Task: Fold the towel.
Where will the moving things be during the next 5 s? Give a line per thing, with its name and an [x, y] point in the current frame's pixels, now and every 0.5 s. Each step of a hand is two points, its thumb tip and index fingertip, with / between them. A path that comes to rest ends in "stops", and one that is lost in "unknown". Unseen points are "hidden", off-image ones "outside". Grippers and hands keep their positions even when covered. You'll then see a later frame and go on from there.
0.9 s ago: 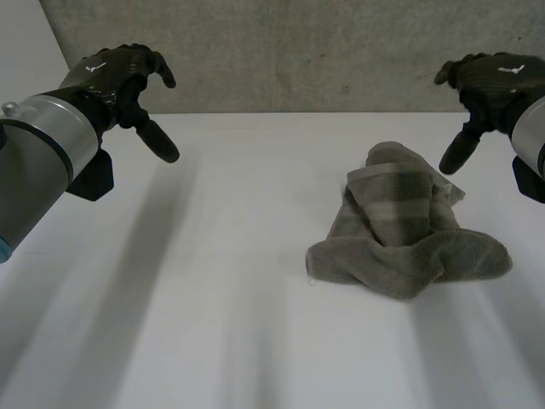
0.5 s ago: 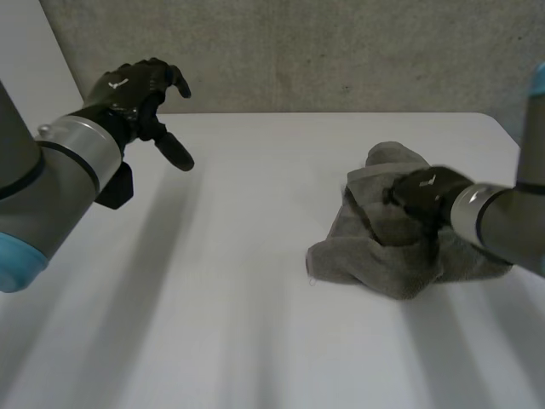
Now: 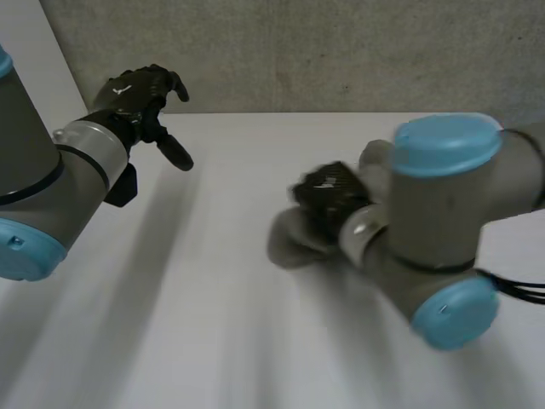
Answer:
gray towel: [362, 217] [312, 256] [262, 294] [261, 294] [260, 294] [257, 291] [252, 282] [248, 274] [249, 233] [254, 170] [260, 166]
left robot hand: [187, 166]/[186, 100] [224, 216]/[239, 153] [261, 267]/[292, 207] [267, 271]/[305, 218] [274, 276]/[318, 229] [267, 269]/[311, 228] [240, 243]/[275, 207] [212, 218]/[238, 186] [158, 159]/[174, 132] [87, 78]/[93, 58] [111, 71]/[118, 55]
right robot hand: [320, 237]/[296, 201] [358, 260]/[335, 208] [395, 283]/[373, 215] [395, 287]/[372, 219] [396, 291]/[371, 224] [392, 291]/[366, 226] [381, 287]/[353, 225] [370, 283]/[341, 224] [391, 216]/[367, 172] [434, 108]/[417, 85] [408, 66]/[395, 49]

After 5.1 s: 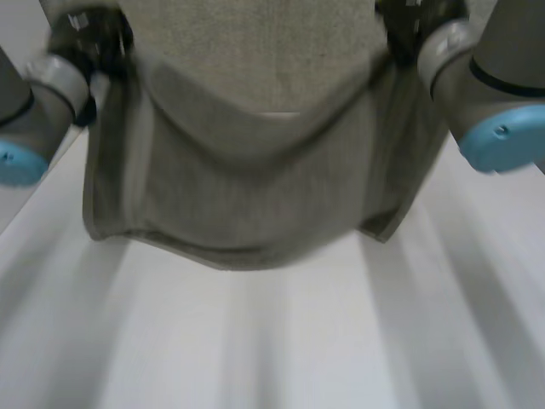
gray towel: [261, 168] [243, 109] [252, 161] [261, 214] [266, 182] [269, 187] [263, 110] [261, 86] [264, 143] [268, 190] [274, 193]
left robot hand: [121, 73]/[128, 58] [119, 78]/[116, 60] [126, 164]/[131, 140] [132, 250]/[146, 221] [75, 163]/[86, 143] [90, 121]/[97, 108] [99, 48]/[105, 42] [92, 52]/[96, 46] [97, 133]/[101, 123] [101, 199]/[105, 185] [102, 199]/[107, 187]
right robot hand: [399, 61]/[387, 44] [381, 97]/[368, 70] [378, 172]/[364, 148] [376, 247]/[359, 227] [433, 164]/[419, 141] [421, 122]/[408, 100] [399, 59]/[389, 41] [403, 79]/[393, 60] [408, 175]/[396, 154] [425, 240]/[413, 219] [480, 193]/[470, 179]

